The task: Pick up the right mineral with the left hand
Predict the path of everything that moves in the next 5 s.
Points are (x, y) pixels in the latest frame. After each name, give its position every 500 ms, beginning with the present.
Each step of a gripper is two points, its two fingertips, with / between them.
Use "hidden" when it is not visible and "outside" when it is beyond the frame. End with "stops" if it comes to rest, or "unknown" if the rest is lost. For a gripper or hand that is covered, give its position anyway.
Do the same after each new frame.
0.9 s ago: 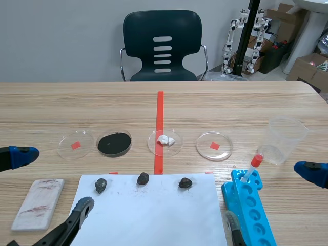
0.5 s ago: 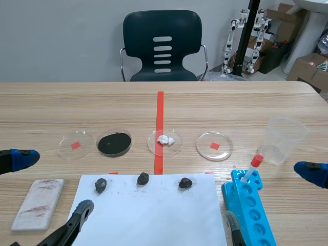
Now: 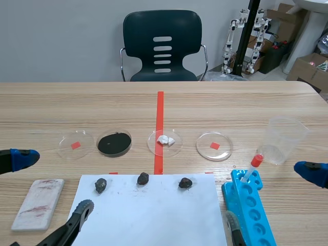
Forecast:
robot's left gripper: (37, 159)/(84, 199) (70, 152)/(113, 186) (146, 144)/(186, 174) (154, 152)/(193, 169) (155, 167)/(192, 183) (164, 165)/(201, 181) (170, 169)/(206, 188) (164, 169)/(199, 187) (174, 174)/(189, 182) (178, 176)/(185, 180) (177, 171)/(183, 174)

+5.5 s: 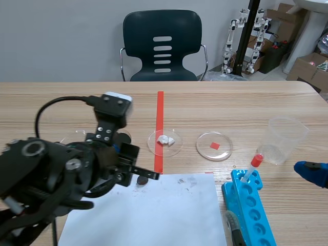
dark mineral rock: hidden hidden hidden (30, 188) (31, 175) stops
robot's left gripper: (119, 152)/(127, 154) (62, 144)/(71, 146) (28, 177)/(38, 181) (23, 193)/(33, 197) (28, 167)/(37, 171) (28, 168)/(37, 172) (29, 172)/(38, 176) stops
robot's right gripper: outside/(297, 223) outside/(297, 223) outside/(297, 223) outside/(297, 223) outside/(297, 223) outside/(297, 223) (223, 242)/(292, 210) stops

